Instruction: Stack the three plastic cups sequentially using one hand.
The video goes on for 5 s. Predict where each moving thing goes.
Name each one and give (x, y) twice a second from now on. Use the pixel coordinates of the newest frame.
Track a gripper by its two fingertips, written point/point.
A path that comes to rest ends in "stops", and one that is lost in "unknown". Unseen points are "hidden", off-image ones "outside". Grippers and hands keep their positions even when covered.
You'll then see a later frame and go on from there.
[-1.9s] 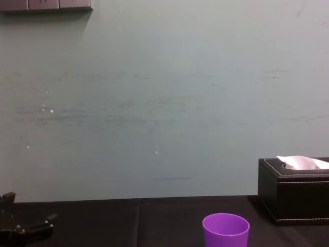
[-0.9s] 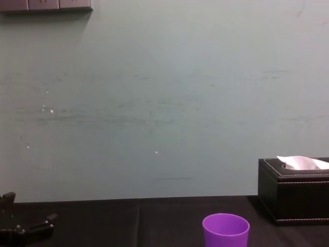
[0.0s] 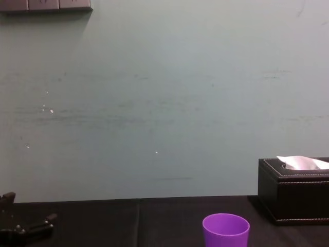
yellow-green plastic cup: hidden (298, 246) (285, 186) (259, 171) (239, 180) (229, 193) (224, 202) (225, 208) (226, 238) stops
right gripper: outside (288, 246)/(303, 226) (272, 185)/(288, 164) (245, 170)/(261, 151) (226, 179)/(241, 161) (216, 192)/(232, 173) (211, 202)/(227, 183) (211, 208)/(227, 188) (210, 211)/(232, 186) (210, 210)/(232, 186) (239, 226)/(251, 190)

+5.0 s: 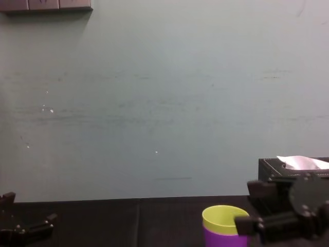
right gripper: (239, 226)/(251, 190) outside outside outside outside outside outside outside outside outside (198, 227)/(209, 217)

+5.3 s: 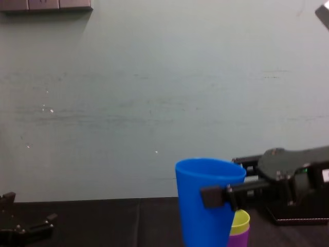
blue plastic cup: (208, 203) (224, 181) (231, 187) (231, 187) (229, 192) (228, 197) (227, 209) (226, 223) (226, 232) stops
right gripper: (205, 198)/(216, 173) (219, 173)/(230, 154) (225, 180)/(237, 162) (225, 180)/(237, 163) (223, 185)/(236, 168) (221, 191)/(234, 173) (221, 194)/(235, 175) (221, 196)/(235, 175) (220, 195)/(236, 174) (234, 183)/(253, 162) (270, 172)/(294, 151)

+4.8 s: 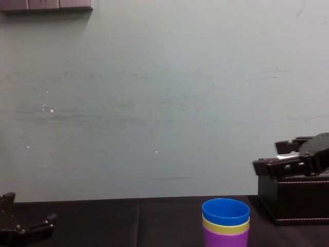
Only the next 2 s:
right gripper: (257, 168)/(279, 148) (291, 177)/(317, 156) (306, 195)/(328, 173) (310, 208)/(328, 186) (310, 208)/(328, 186)

